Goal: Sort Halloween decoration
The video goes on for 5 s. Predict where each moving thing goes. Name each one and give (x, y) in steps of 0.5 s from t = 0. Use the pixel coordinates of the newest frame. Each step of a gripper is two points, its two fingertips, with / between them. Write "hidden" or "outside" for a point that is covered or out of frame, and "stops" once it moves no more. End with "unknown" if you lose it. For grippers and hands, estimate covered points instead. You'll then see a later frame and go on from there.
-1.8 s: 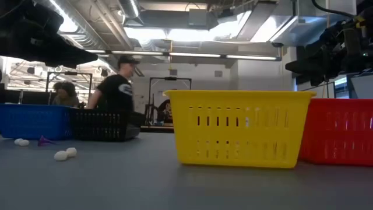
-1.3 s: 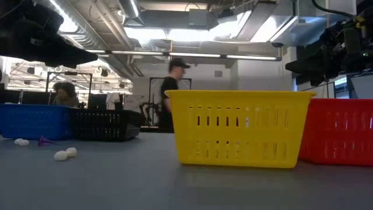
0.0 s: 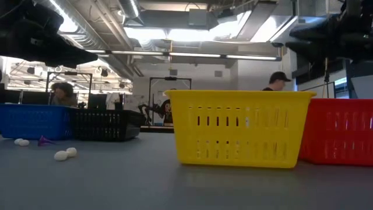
robot's right gripper: (289, 32)/(285, 42) (269, 23)/(267, 33) (253, 87)/(253, 90) (259, 122)/(257, 121) (254, 133)/(253, 129) (256, 142)/(255, 137) (257, 143)/(258, 141) (258, 143)/(258, 142) (258, 143)/(258, 142) (255, 141)/(256, 141) (239, 122)/(240, 122)

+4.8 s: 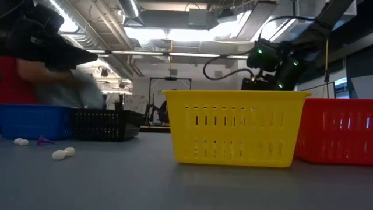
small black decoration: hidden hidden (250, 73) (288, 78) (312, 85) hidden hidden hidden hidden hidden hidden
robot's left gripper: (96, 58)/(96, 58) (96, 58)/(96, 58) (96, 58)/(96, 58) (96, 58)/(96, 58) (96, 55)/(96, 55) (96, 29)/(92, 22) (89, 13)/outside (69, 21)/(51, 5) outside outside outside
robot's right gripper: (247, 133)/(248, 133) (229, 91)/(229, 95) (274, 57)/(269, 65) (319, 60)/(308, 69) (335, 74)/(315, 88) (335, 73)/(314, 88) (335, 73)/(313, 88) (330, 72)/(316, 89) (318, 75)/(308, 90) (308, 67)/(298, 84) (303, 68)/(294, 84)

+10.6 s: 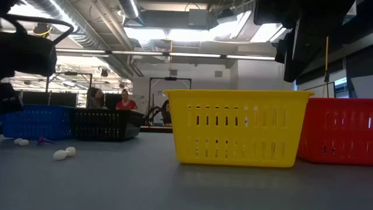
robot's left gripper: outside (70, 87)/(70, 87) (123, 88)/(123, 88) (127, 91)/(127, 91) (126, 93)/(128, 90) (127, 93)/(129, 90) (127, 93)/(129, 90) (127, 92)/(129, 89) (127, 92)/(129, 89) (127, 92)/(129, 89) (133, 85)/(135, 81)
robot's right gripper: (298, 63)/(289, 81) (298, 63)/(289, 81) (263, 74)/(263, 86) (245, 91)/(247, 97) (247, 101)/(248, 102) (245, 113)/(241, 111) (244, 129)/(240, 127) (249, 143)/(243, 140) (248, 143)/(246, 142) (242, 128)/(241, 127) (217, 82)/(214, 84)

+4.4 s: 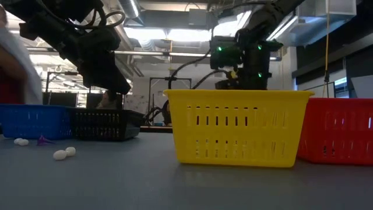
beige mini skull: hidden hidden hidden (234, 63) (235, 71) hidden (233, 150) stops
robot's left gripper: (127, 92)/(129, 89) (131, 88)/(133, 84) (124, 70)/(122, 62) (91, 54)/(81, 41) (28, 31)/(2, 9) outside outside outside outside outside outside
robot's right gripper: (247, 136)/(245, 136) (220, 90)/(218, 91) (229, 68)/(223, 70) (242, 68)/(234, 71) (245, 74)/(232, 78) (245, 76)/(225, 80) stops

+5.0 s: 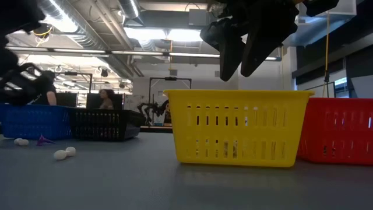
robot's left gripper: outside (91, 65)/(91, 65) (124, 76)/(124, 76) (116, 103)/(116, 103) stops
robot's right gripper: (244, 75)/(225, 80) (244, 75)/(225, 80) (245, 76)/(226, 81) (236, 81)/(220, 82) (236, 76)/(227, 78) (240, 89)/(234, 92) (226, 109)/(221, 112) (231, 129)/(226, 130) (231, 136)/(227, 137) (230, 141)/(226, 141) (230, 141)/(227, 141)

